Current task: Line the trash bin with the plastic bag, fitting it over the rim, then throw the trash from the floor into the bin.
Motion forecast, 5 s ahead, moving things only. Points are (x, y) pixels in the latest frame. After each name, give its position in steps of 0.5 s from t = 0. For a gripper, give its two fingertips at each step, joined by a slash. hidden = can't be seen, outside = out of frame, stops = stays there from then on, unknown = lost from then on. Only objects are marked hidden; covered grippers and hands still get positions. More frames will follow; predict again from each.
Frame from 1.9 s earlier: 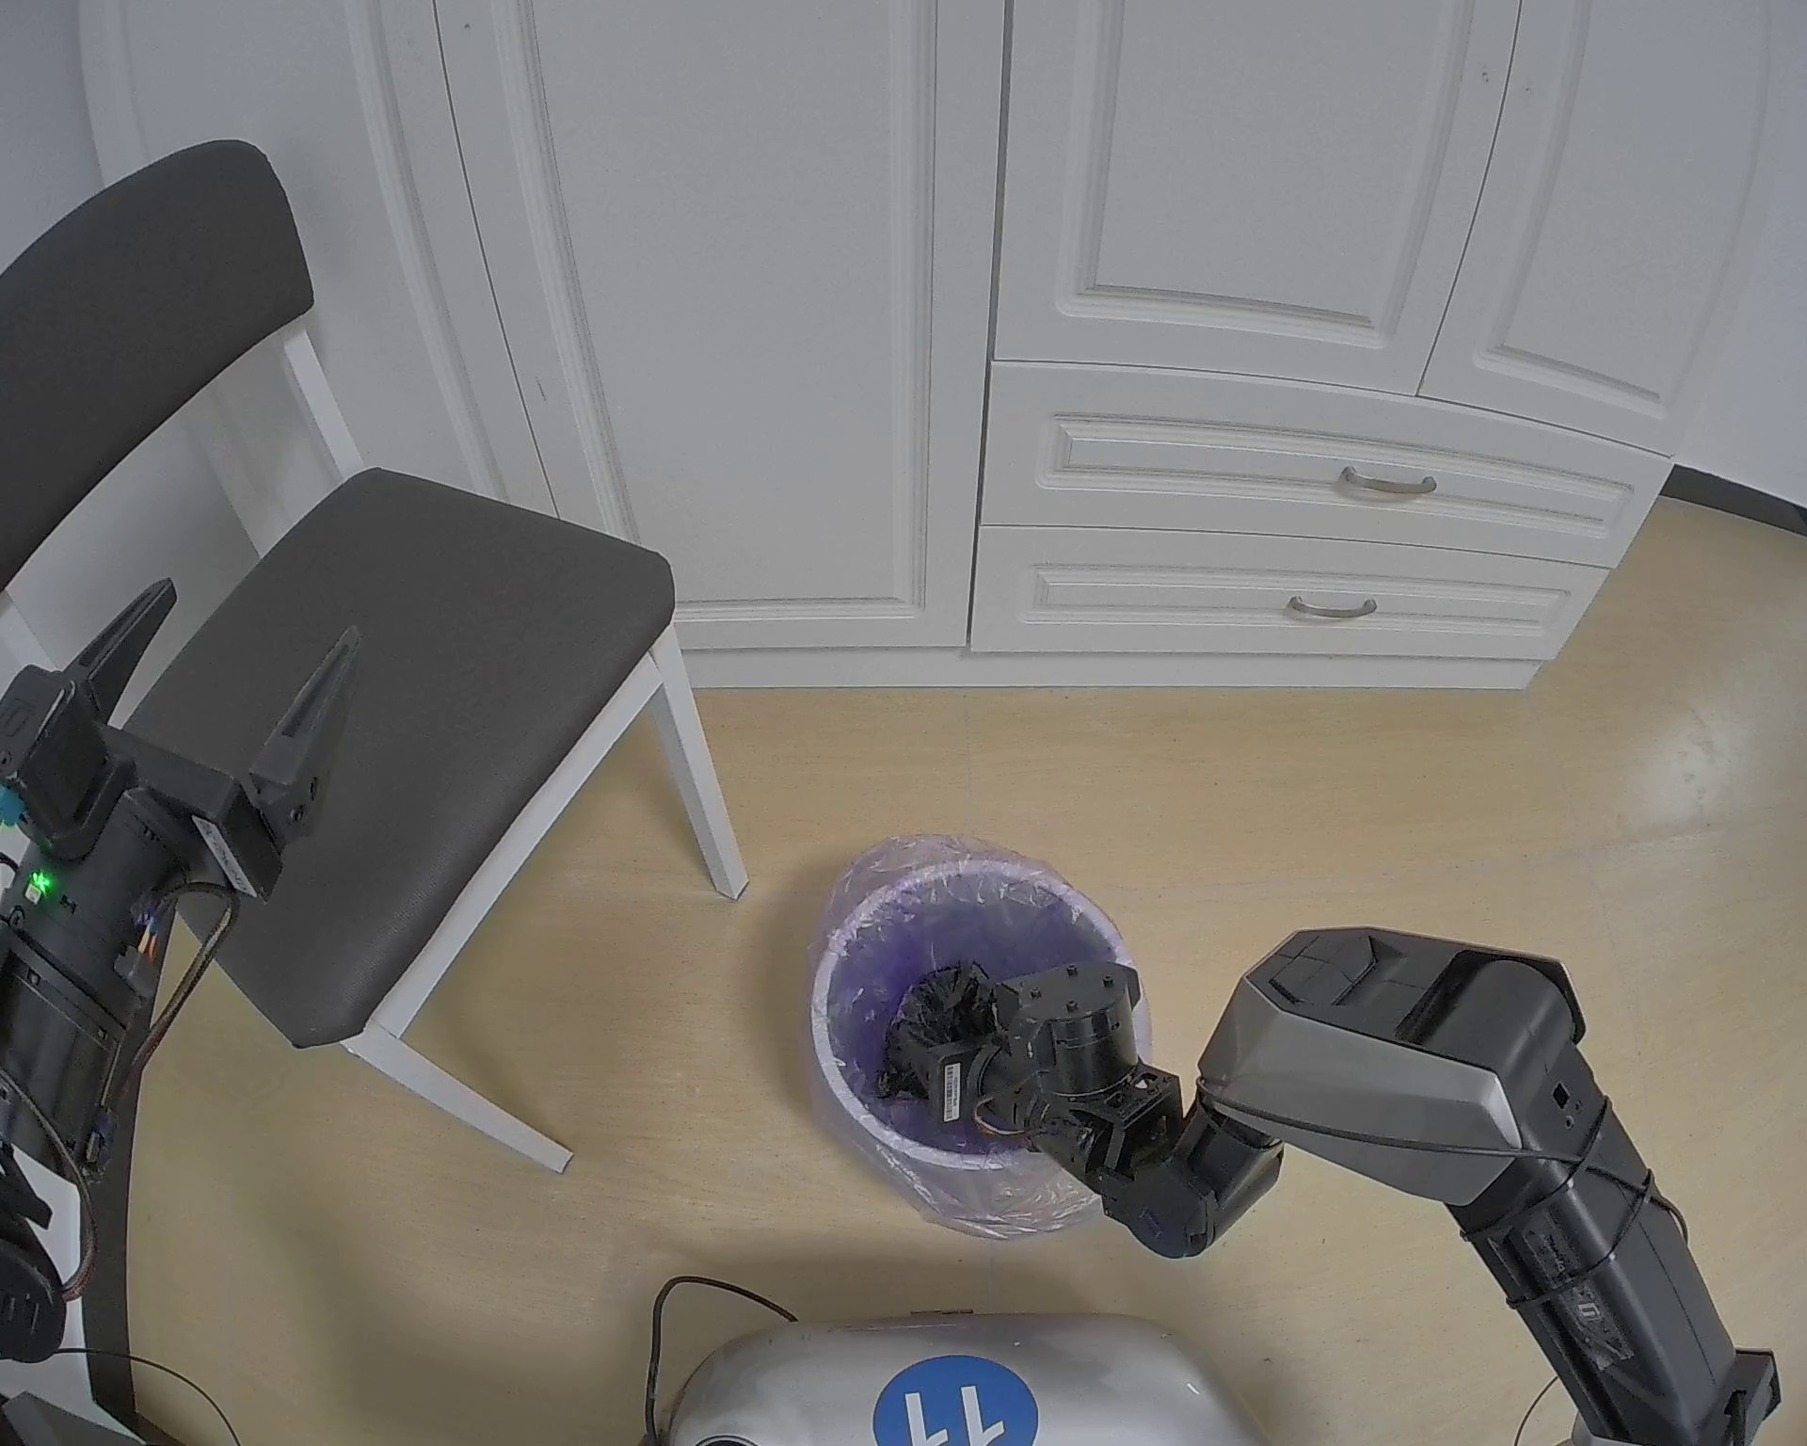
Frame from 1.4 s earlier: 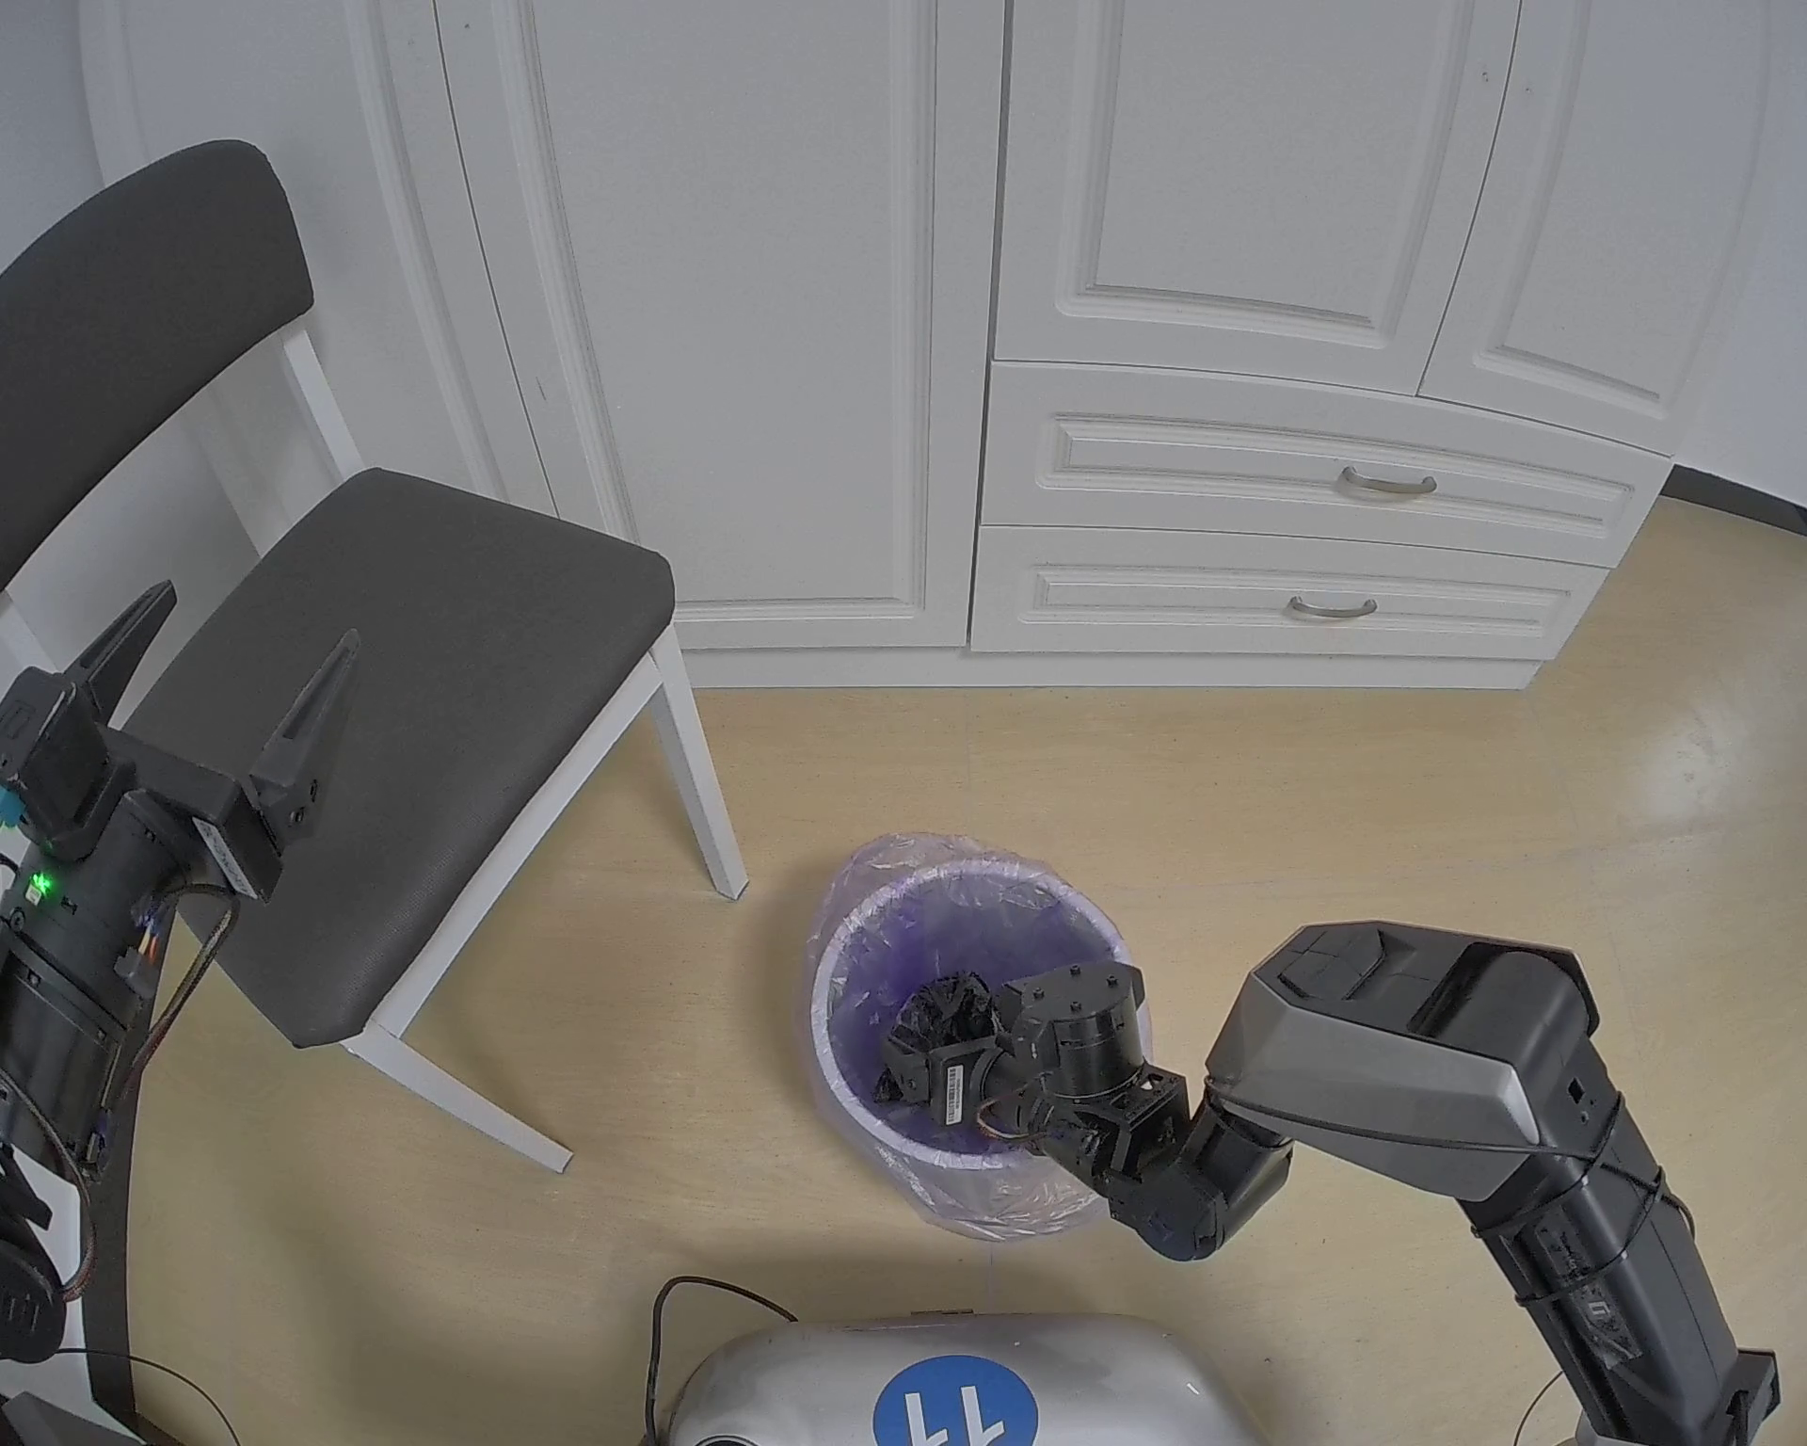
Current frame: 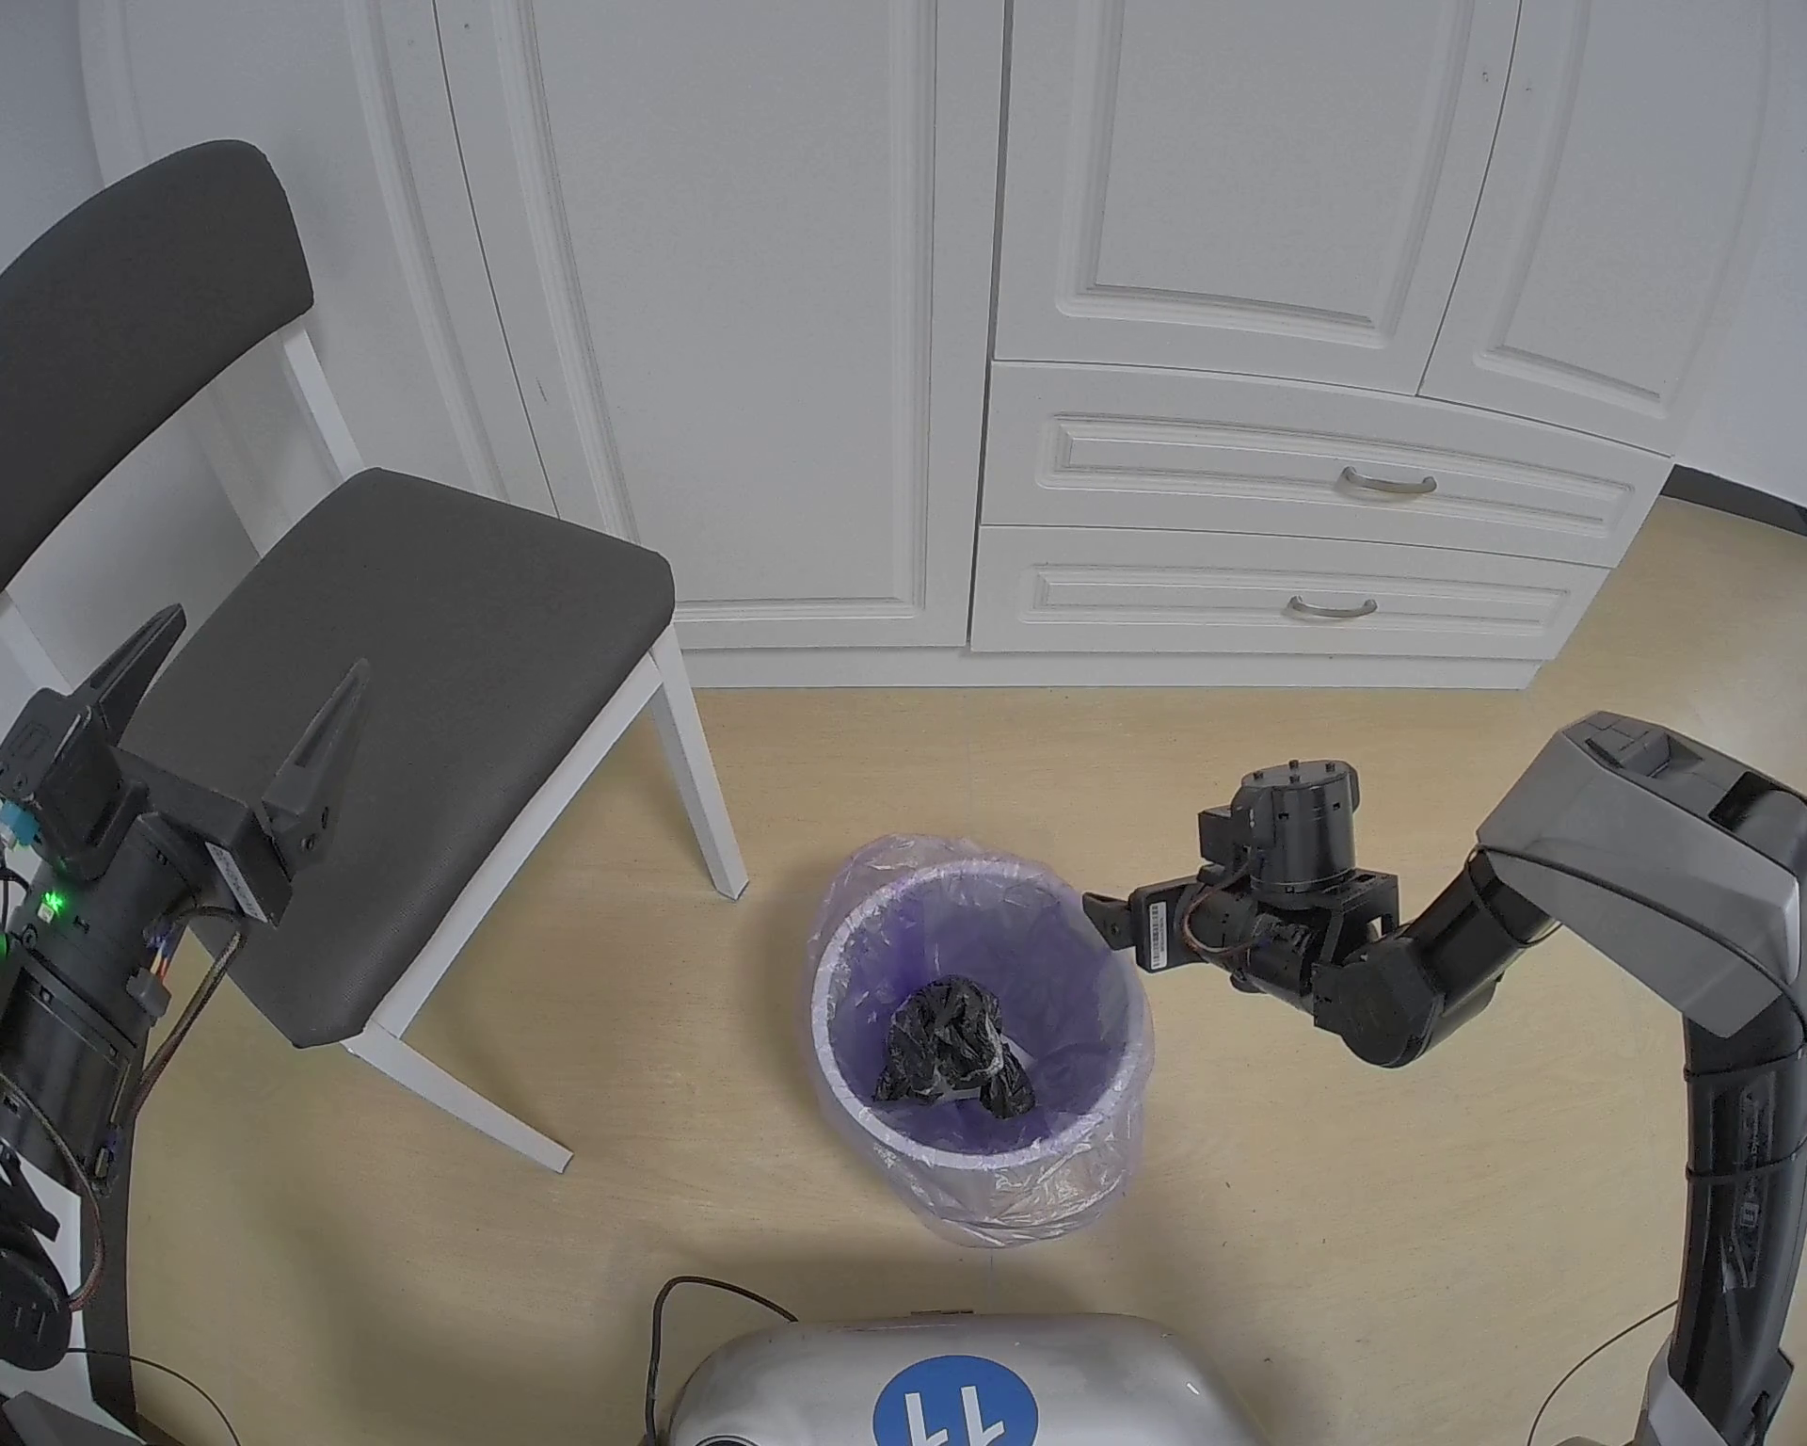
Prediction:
robot's left gripper: (181, 622)/(358, 676) (194, 677)/(367, 732) (163, 546)/(320, 562) (144, 457)/(286, 450) (157, 502)/(294, 501) (75, 518)/(209, 503) outside/(39, 501) outside outside outside outside
robot's right gripper: (1094, 900)/(1212, 873) (1229, 747)/(1352, 742) (1413, 623)/(1532, 635) (1481, 372)/(1600, 414) (1486, 460)/(1607, 489) (1569, 299)/(1690, 363) (1792, 343)/outside outside (987, 95)/outside outside outside

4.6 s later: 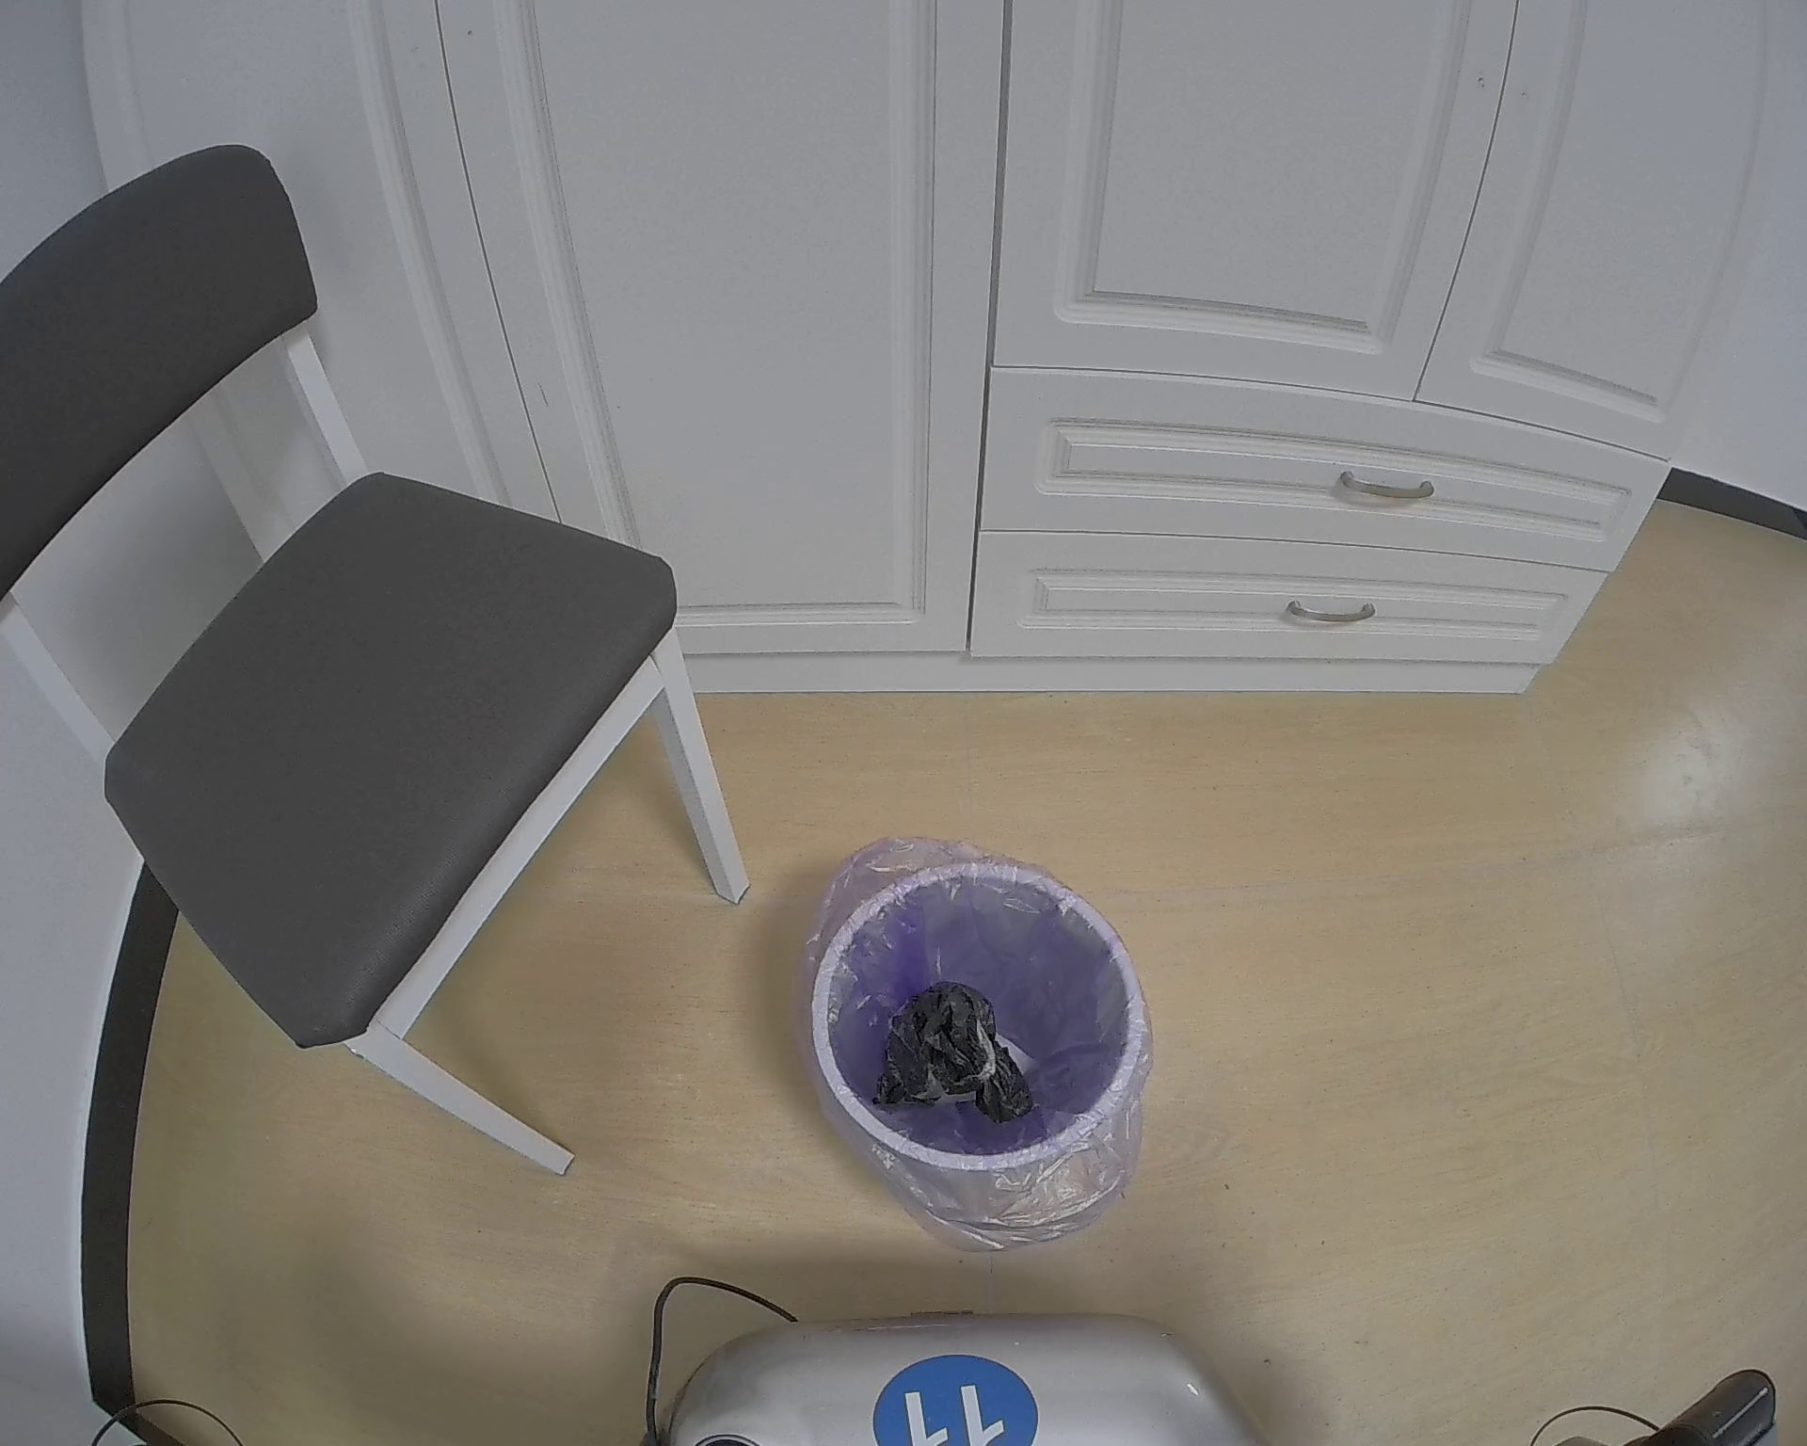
robot's left gripper: outside outside outside outside (46, 1179)/(185, 1261) (75, 1210)/(209, 1281) stops
robot's right gripper: outside outside outside outside outside outside (1708, 1203)/(1805, 1134) (1692, 1219)/(1793, 1148) (1687, 1224)/(1785, 1158) stops

